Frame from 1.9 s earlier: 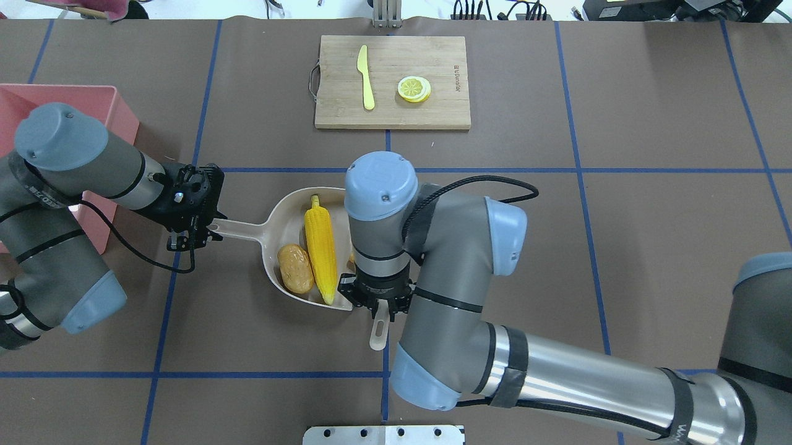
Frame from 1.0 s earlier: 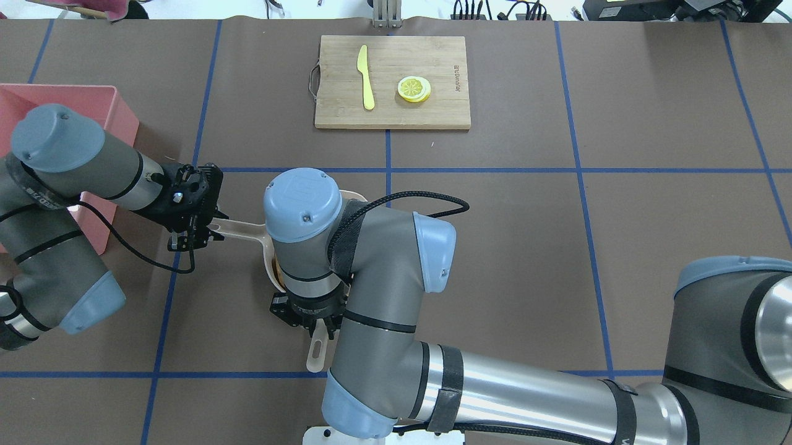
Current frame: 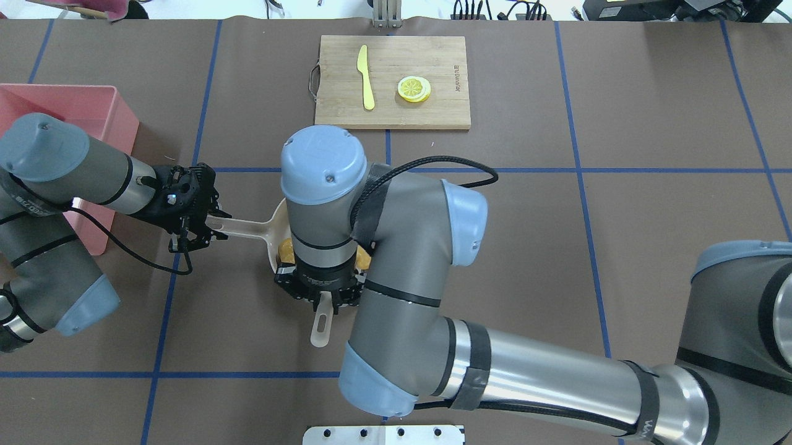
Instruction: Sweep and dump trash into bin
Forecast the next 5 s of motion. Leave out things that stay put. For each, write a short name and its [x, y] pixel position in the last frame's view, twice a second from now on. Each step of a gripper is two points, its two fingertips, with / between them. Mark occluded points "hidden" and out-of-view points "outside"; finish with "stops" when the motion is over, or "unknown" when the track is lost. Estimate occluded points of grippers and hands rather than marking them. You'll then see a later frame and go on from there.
hand brush with black bristles: [328, 258] [369, 280] [410, 301] [431, 314] [401, 302] [381, 273] [376, 249] [381, 252] [366, 251] [348, 250] [345, 254]
robot's right gripper: [315, 310]/[331, 312] [383, 315]/[399, 317] [432, 349]/[447, 350] [427, 362]/[442, 363] [393, 351]/[407, 351] [370, 318]/[384, 319] [365, 296]/[380, 297] [377, 304]/[392, 305] [357, 303]/[371, 303] [335, 299]/[349, 299] [337, 306]/[352, 306]

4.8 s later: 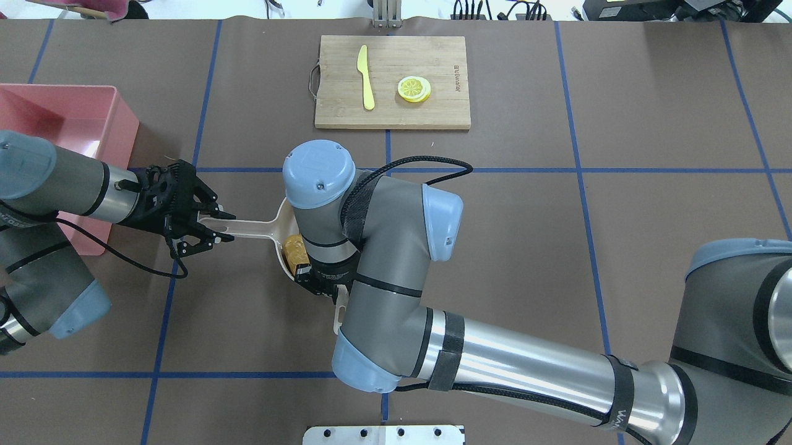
hand brush with black bristles: [345, 252] [344, 257] [343, 261] [338, 266] [338, 266] [335, 266] [332, 254] [338, 238] [373, 230] [403, 237] [421, 251]
robot's left gripper: [236, 230]/[235, 232] [238, 229]/[238, 230] [239, 228]/[239, 230] [240, 228]/[239, 229] [241, 227]/[241, 229] [240, 226]/[240, 228] [240, 226]/[240, 227] [239, 225]/[239, 229] [237, 219]/[236, 233] [234, 190]/[237, 225] [227, 191]/[233, 239]
robot's right gripper: [335, 302]/[349, 302] [339, 309]/[353, 309] [338, 312]/[352, 312] [329, 314]/[344, 314] [330, 314]/[344, 314] [327, 315]/[342, 315] [327, 314]/[342, 314] [328, 287]/[344, 288] [371, 275]/[387, 275] [410, 280]/[425, 279] [429, 292]/[444, 290]

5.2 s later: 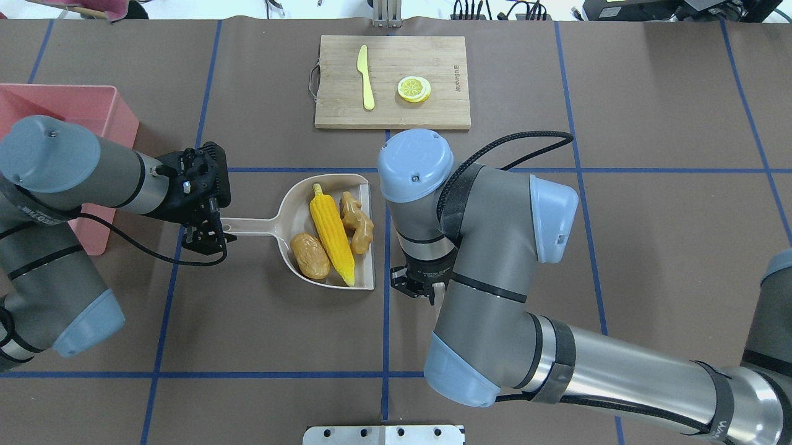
beige dustpan: [314, 230] [314, 230] [314, 230] [314, 230] [314, 230] [314, 230] [314, 231] [313, 230] [312, 230] [311, 226] [287, 192]
hand brush with black bristles: [428, 256] [429, 264] [430, 273] [431, 274] [431, 274] [431, 271] [429, 269] [429, 269] [429, 269] [429, 269] [483, 253]
yellow corn cob: [332, 234] [332, 234] [332, 234] [332, 234] [332, 234] [332, 234] [332, 235] [329, 234] [328, 232] [327, 229] [303, 195]
brown potato: [311, 256] [311, 256] [311, 256] [311, 256] [311, 256] [311, 256] [312, 258] [310, 257] [309, 257] [308, 253] [286, 222]
tan ginger root: [356, 222] [356, 222] [356, 222] [356, 222] [356, 222] [356, 222] [356, 222] [354, 221] [352, 220] [349, 215] [325, 180]
robot's left gripper: [229, 191]/[234, 239] [234, 207]/[236, 254] [239, 210]/[240, 255] [239, 214]/[238, 256] [239, 221]/[239, 249] [239, 229]/[239, 241] [237, 233]/[237, 239] [234, 237]/[234, 238] [232, 237]/[232, 238] [231, 240]/[231, 241] [235, 233]/[235, 234]
robot's right gripper: [431, 301]/[446, 299] [436, 310]/[450, 307] [439, 320]/[453, 317] [440, 320]/[454, 317] [440, 320]/[454, 317] [439, 315]/[453, 312] [438, 314]/[453, 310] [439, 315]/[454, 311] [440, 315]/[455, 312] [441, 316]/[455, 313] [462, 318]/[477, 315]

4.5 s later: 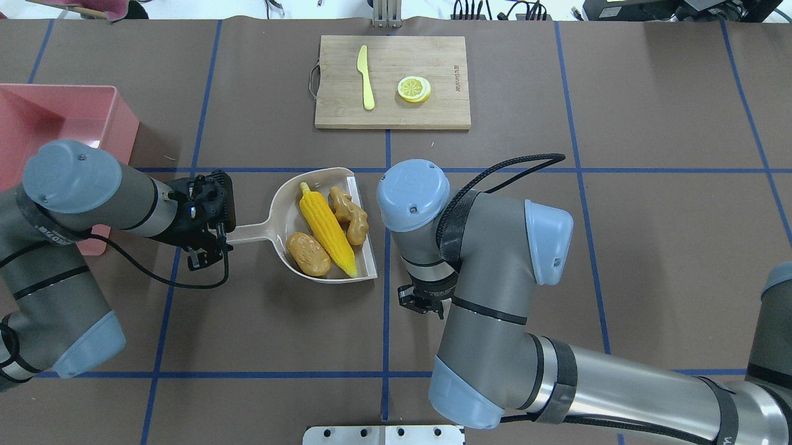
beige dustpan: [311, 226] [287, 192] [263, 158] [198, 139] [124, 124] [56, 134] [11, 143] [0, 155] [0, 146] [0, 146] hidden
hand brush with black bristles: [429, 269] [484, 252] [538, 236] [598, 227] [660, 219] [683, 227] [679, 235] [665, 245] [658, 249] stops
yellow corn cob: [327, 229] [303, 195] [279, 161] [215, 141] [142, 125] [66, 136] [16, 150] [0, 168] [0, 158] [0, 157] [73, 152]
brown potato: [308, 253] [286, 222] [264, 190] [202, 172] [130, 156] [54, 166] [10, 180] hidden hidden hidden [57, 172]
tan ginger root: [349, 215] [325, 179] [300, 144] [237, 123] [164, 105] [90, 116] [37, 127] [7, 145] [6, 136] [27, 145] [64, 135]
robot's left gripper: [231, 240]/[231, 241] [234, 233]/[235, 234] [187, 193]/[188, 194] [123, 161]/[123, 162] [41, 169]/[41, 170] outside outside outside outside outside outside
robot's right gripper: [441, 316]/[455, 313] [462, 318]/[478, 315] [535, 301]/[552, 297] [611, 279]/[628, 275] [668, 279]/[685, 276] [690, 286]/[705, 285] [682, 288]/[694, 288] [671, 296]/[684, 296] [663, 301]/[676, 301] [652, 284]/[689, 283] [667, 210]/[715, 213]

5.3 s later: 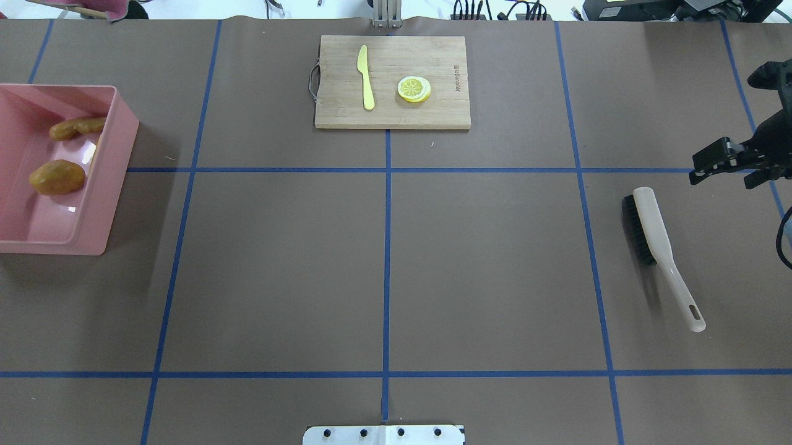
beige dustpan: hidden hidden [103, 126] [236, 184] [265, 211] [292, 237] [303, 245] [314, 253] stops
brown potato: [57, 178] [56, 192] [56, 204] [56, 204] [56, 204] [56, 204] hidden hidden hidden [56, 204] [56, 204]
robot's left gripper: outside outside outside [146, 170]/[146, 172] [195, 215]/[194, 216] [210, 216]/[210, 217] [229, 226]/[229, 227] [239, 237]/[239, 239] [243, 218]/[235, 251] [189, 176]/[182, 224] [30, 148]/[41, 190]
robot's right gripper: [692, 181]/[743, 185] [791, 157]/outside outside outside outside outside outside stops

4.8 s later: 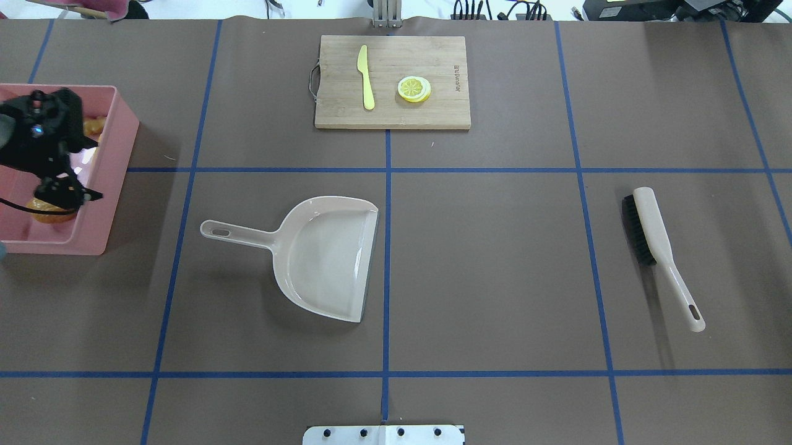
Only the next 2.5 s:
robot's left gripper: [98, 152]/[102, 198] outside outside outside outside outside

